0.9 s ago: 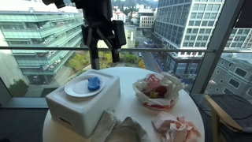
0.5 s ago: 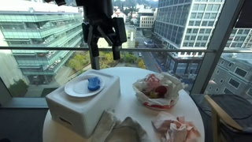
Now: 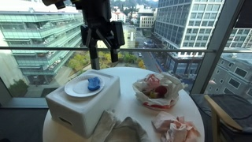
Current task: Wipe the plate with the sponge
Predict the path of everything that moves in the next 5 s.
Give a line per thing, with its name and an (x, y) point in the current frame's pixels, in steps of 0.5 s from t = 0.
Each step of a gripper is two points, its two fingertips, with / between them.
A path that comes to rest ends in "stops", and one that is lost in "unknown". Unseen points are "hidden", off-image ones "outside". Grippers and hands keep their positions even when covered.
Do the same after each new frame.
blue sponge: (94, 84) (94, 84) (94, 84) (94, 84) (94, 84) (94, 84) (93, 84) (92, 84) (91, 85) (75, 91) (68, 91)
gripper: (116, 61)/(97, 59) (106, 67)/(88, 67) (102, 75)/(86, 76) (98, 79)/(82, 81) (99, 79)/(84, 82) (100, 82)/(86, 84) (98, 84)/(89, 85) (95, 83)/(91, 83) (93, 84)/(90, 84) (76, 90)/(74, 90) (69, 90)/(67, 91)

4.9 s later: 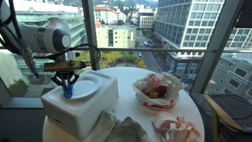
blue sponge: (68, 92) (70, 86) (76, 87) (82, 88) (89, 90) (78, 91) (78, 87) (85, 82) (84, 87) (80, 92) (80, 92)
gripper: (69, 91)/(67, 91) (71, 85)/(68, 85) (86, 79)/(84, 80) (100, 83)/(98, 84) (89, 88)/(88, 89) (78, 90)/(76, 90) (77, 86)/(75, 86) (85, 81)/(83, 82) (85, 85)/(83, 85) (81, 91)/(79, 91) (81, 90)/(79, 91)

